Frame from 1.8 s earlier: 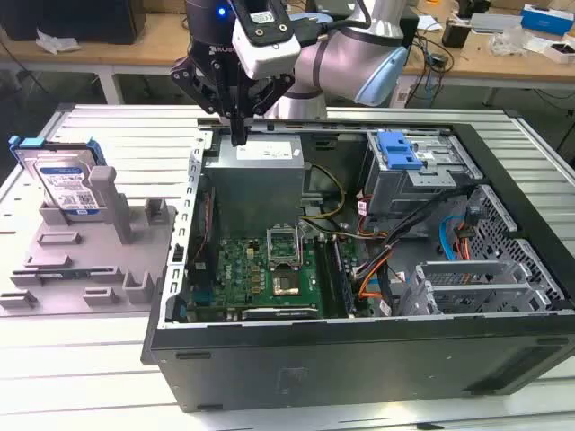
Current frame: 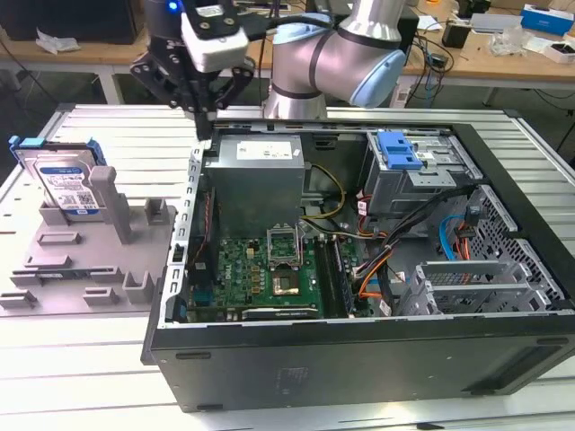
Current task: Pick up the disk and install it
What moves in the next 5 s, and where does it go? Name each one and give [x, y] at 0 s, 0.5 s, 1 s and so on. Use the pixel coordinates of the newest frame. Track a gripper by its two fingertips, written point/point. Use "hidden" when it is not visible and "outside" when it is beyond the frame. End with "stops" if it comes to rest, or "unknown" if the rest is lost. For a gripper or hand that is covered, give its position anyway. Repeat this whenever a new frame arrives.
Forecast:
gripper: [203, 135]/[203, 135] [176, 131]/[176, 131] [154, 131]/[154, 131] [134, 131]/[133, 131] [115, 129]/[115, 129] [103, 126]/[103, 126] [91, 122]/[91, 122] [81, 118]/[81, 118] [77, 116]/[76, 116] stops

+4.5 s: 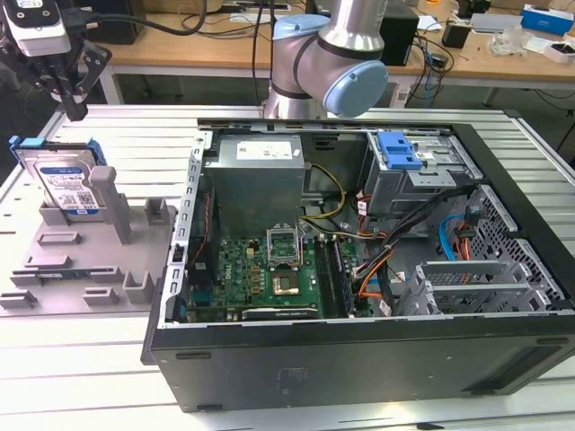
gripper: [77, 116]/[76, 116] [76, 116]/[76, 116] [76, 116]/[76, 116] [76, 116]/[76, 116] [76, 117]/[75, 117] [75, 118]/[74, 118] [74, 118]/[74, 118] [76, 119]/[71, 119] [89, 116]/[57, 121] [92, 114]/[51, 122] [93, 115]/[53, 124]

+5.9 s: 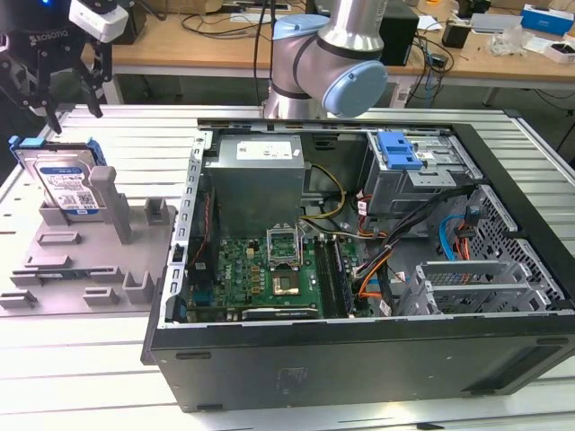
gripper: [93, 115]/[55, 129] [92, 116]/[57, 131] [91, 117]/[61, 134] [90, 118]/[64, 137] [88, 119]/[68, 139] [88, 120]/[73, 141] [87, 121]/[74, 141] [90, 116]/[77, 136] [84, 117]/[72, 136] [73, 119]/[60, 138] [66, 122]/[54, 142]

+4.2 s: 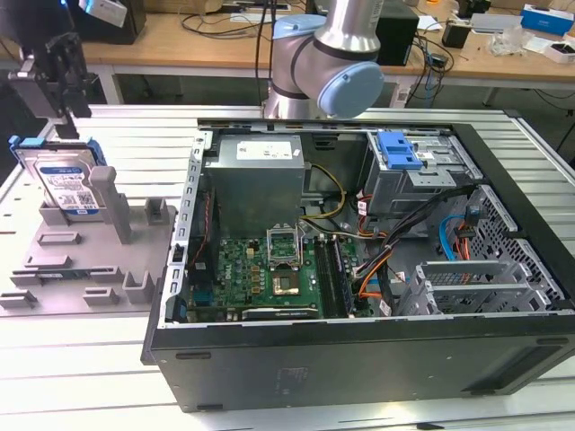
gripper: [79, 118]/[67, 137] [69, 120]/[57, 140] [63, 123]/[51, 142] [54, 125]/[42, 144] [41, 128]/[29, 147] [39, 130]/[27, 150] [39, 132]/[27, 151] [40, 135]/[27, 155] [41, 137]/[29, 157] [42, 140]/[30, 160] [44, 142]/[32, 163]

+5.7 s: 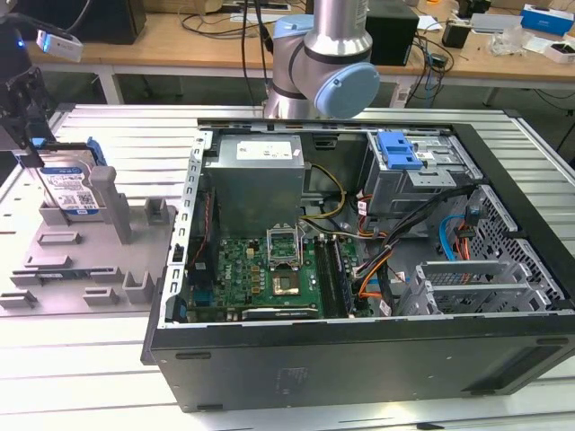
gripper: [45, 145]/[34, 166] [46, 148]/[34, 168] [45, 153]/[37, 168] [46, 154]/[37, 169] stops

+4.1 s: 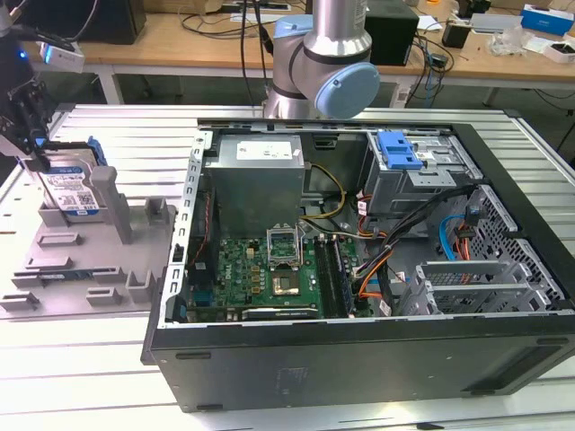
hard disk in blue caddy: [67, 181] [67, 180] [67, 180] [67, 179] [67, 179] [67, 175] [64, 169] [61, 161] [57, 152] [49, 129] [43, 111]
gripper: [46, 158]/[39, 170] [46, 159]/[39, 170] [46, 159]/[39, 170] [46, 158]/[39, 170] [46, 157]/[39, 168] [44, 153]/[37, 164] [41, 146]/[33, 157] [35, 135]/[27, 146] [28, 121]/[19, 132] [15, 98]/[6, 109] [3, 74]/outside

